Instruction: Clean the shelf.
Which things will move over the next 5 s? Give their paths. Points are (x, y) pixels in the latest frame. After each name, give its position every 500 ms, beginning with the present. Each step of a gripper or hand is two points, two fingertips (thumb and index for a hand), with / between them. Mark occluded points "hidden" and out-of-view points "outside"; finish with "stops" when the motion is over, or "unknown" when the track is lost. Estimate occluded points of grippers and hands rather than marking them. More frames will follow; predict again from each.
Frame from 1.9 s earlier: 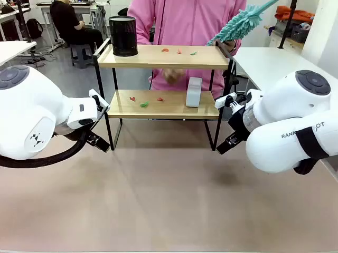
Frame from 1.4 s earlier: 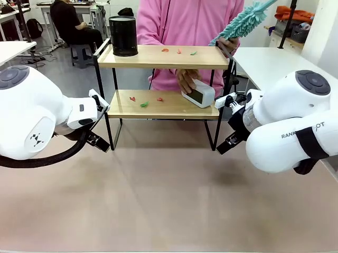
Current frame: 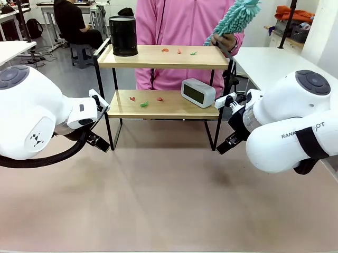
teal microfiber duster: (237, 18) (239, 18) (242, 18) (246, 22) (254, 31) (261, 41) (264, 72) (264, 76) stops
hand on the right: (223, 31)/(213, 36) (225, 32)/(215, 36) (226, 32)/(217, 37) (229, 35)/(220, 40) (233, 41)/(225, 47) (238, 47)/(230, 54) (244, 59)/(233, 74) stops
robot's left gripper: (106, 151)/(88, 140) (107, 151)/(89, 139) (70, 99)/(63, 94) outside outside outside stops
robot's right gripper: (236, 140)/(219, 152) (237, 139)/(219, 152) (305, 116)/(295, 108) outside outside outside outside outside (290, 96)/(294, 68) (283, 95)/(285, 68) (277, 86)/(277, 79)

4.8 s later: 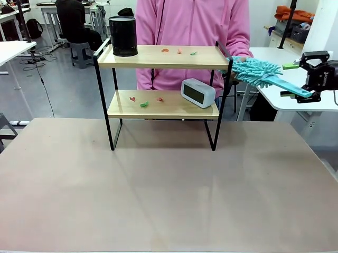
teal microfiber duster: (262, 75) (262, 75) (264, 75) (269, 79) (287, 98) (305, 118) (320, 133) (320, 133) (320, 133) (320, 133) (293, 131)
white digital clock: (198, 93) (198, 93) (198, 93) (198, 93) (198, 93) (198, 93) (198, 93) (198, 93) (189, 58) (178, 15) (174, 13)
hand on the left: outside outside outside outside outside outside outside (191, 77)/(186, 94) (181, 54)/(184, 64) (167, 25)/(182, 27) (165, 23)/(178, 23)
hand on the right: (243, 59)/(232, 75) (243, 59)/(232, 75) (256, 57)/(234, 81) (269, 56)/(236, 87) outside outside outside outside outside outside outside
robot's right gripper: (280, 90)/(281, 74) (276, 88)/(276, 77) (275, 86)/(276, 82) (293, 87)/(293, 83) outside outside outside outside outside outside outside

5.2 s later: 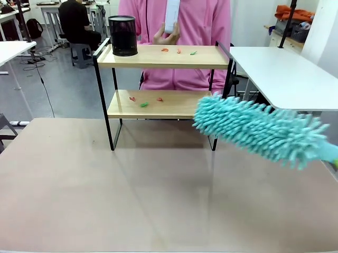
teal microfiber duster: (276, 134) (267, 138) (243, 121) (226, 110) (219, 106) (208, 104) (188, 103) (171, 103) (157, 103) (155, 104) (157, 126)
white digital clock: (172, 13) (169, 19) (181, 14) (189, 11) (191, 11) (193, 11) (192, 11) (193, 12) (194, 13) stops
red paper scrap: (133, 99) (133, 99) (133, 99) (133, 99) (133, 99) (133, 99) (133, 99) (132, 99) (129, 99) (124, 103) (116, 161)
green paper scrap: (144, 104) (144, 104) (144, 104) (144, 104) (144, 104) (144, 104) (144, 104) (142, 105) (138, 107) (133, 110) (122, 154)
red paper scrap: (160, 99) (160, 99) (160, 99) (160, 99) (160, 99) (159, 99) (158, 99) (151, 99) (135, 99) (128, 103) (125, 157)
hand on the left: (163, 23)/(177, 23) (160, 30)/(174, 29) (171, 24)/(185, 24) (179, 21)/(192, 21) (182, 20)/(195, 20) (184, 19)/(197, 20) (183, 20)/(196, 20) (183, 20)/(196, 21) (185, 21)/(197, 22) stops
robot's right gripper: outside (328, 166)/(328, 167) (282, 136)/(280, 137) (247, 124)/(244, 124) (235, 123)/(232, 123) (227, 121)/(224, 121) (201, 120)/(197, 119) (182, 123)/(179, 122) (171, 123)/(168, 123) (173, 125)/(170, 126) (194, 140)/(193, 140)

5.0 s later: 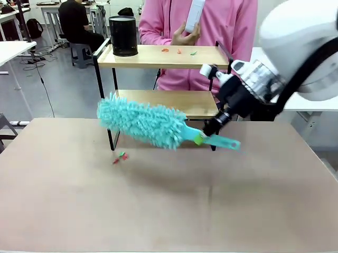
teal microfiber duster: (157, 126) (176, 131) (261, 68) (325, 24) (304, 102) (315, 96) (314, 96) (314, 95) (314, 95) (314, 95) (307, 74)
white digital clock: (195, 14) (195, 14) (196, 14) (196, 14) (198, 15) (199, 16) (196, 62) (194, 91) stops
black mesh pen holder: (124, 36) (124, 36) (124, 36) (124, 36) (124, 36) (124, 36) (124, 36) (124, 36) (126, 32) (152, 18) (174, 8)
hand on the left: (185, 22)/(198, 24) (185, 22)/(199, 23) (186, 22)/(199, 23) (186, 22)/(199, 23) (186, 22)/(200, 24) (187, 23)/(201, 25) (188, 54)/(191, 61) (180, 52)/(174, 58) (155, 26)/(135, 14) (155, 15)/(144, 6) (166, 0)/(174, 4)
robot's right gripper: (194, 140)/(193, 140) (219, 149)/(218, 150) (281, 122)/(283, 122) outside (320, 119)/(320, 115) (335, 115)/(335, 111) (334, 115)/(334, 111) (334, 115)/(334, 111) (334, 115)/(334, 111) (334, 115)/(334, 111) (334, 112)/(335, 108)

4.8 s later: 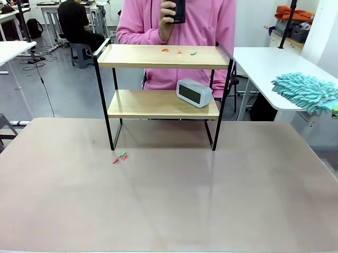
teal microfiber duster: (314, 95) (298, 41) (279, 16) (258, 29) (237, 34) (210, 44) (184, 54) (189, 77) (211, 65) (259, 36) (304, 76)
black mesh pen holder: (174, 7) (173, 10) (174, 10) (181, 7) (189, 6) (189, 6) (190, 7) (190, 8) (190, 8) hidden (189, 8)
orange paper scrap: (165, 50) (165, 50) (165, 50) (165, 50) (162, 51) (153, 53) (144, 55) hidden (146, 173) stops
salmon pink paper scrap: (179, 51) (179, 51) (179, 51) (179, 51) (174, 52) (160, 55) (146, 57) hidden (156, 155) stops
green paper scrap: (194, 53) (194, 53) (194, 53) (194, 53) (186, 54) (168, 57) (149, 60) hidden (119, 159) stops
hand on the left: (166, 0)/(176, 5) (165, 1)/(172, 3) (166, 1)/(171, 2) (172, 0)/(180, 2) (180, 0)/(191, 5) (180, 0)/(191, 5) (180, 0)/(191, 6) (180, 0)/(192, 7) (180, 1)/(192, 7) outside (179, 2)/(186, 1)
robot's right gripper: (334, 115)/(334, 111) (336, 63)/(336, 58) (280, 48)/(279, 45) (281, 50)/(278, 48) (255, 57)/(252, 56) (229, 66)/(226, 65) (206, 73)/(203, 71) (243, 95)/(243, 93) (251, 90)/(251, 87) outside outside

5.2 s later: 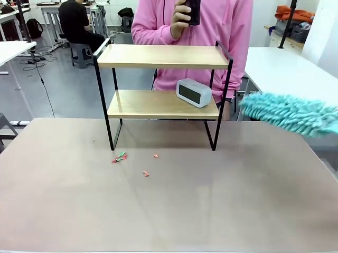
teal microfiber duster: (301, 115) (302, 114) (303, 113) (303, 113) (310, 107) (312, 107) (313, 108) (313, 109) (314, 109) (282, 113) (253, 124)
black mesh pen holder: (189, 8) (187, 8) (169, 11) (132, 31) (124, 35) stops
hand on the left: (179, 2)/(186, 1) (176, 1)/(185, 1) (160, 5)/(166, 7) (144, 29)/(118, 18) (141, 34)/(106, 20) outside outside outside outside outside outside
robot's left gripper: outside outside outside outside outside outside/(26, 105) (62, 135)/(85, 150) (45, 120)/(72, 136) (48, 119)/(76, 136) (89, 117)/(110, 136) (104, 129)/(123, 148)
robot's right gripper: outside outside outside outside outside outside outside outside outside outside (318, 144)/(319, 141)

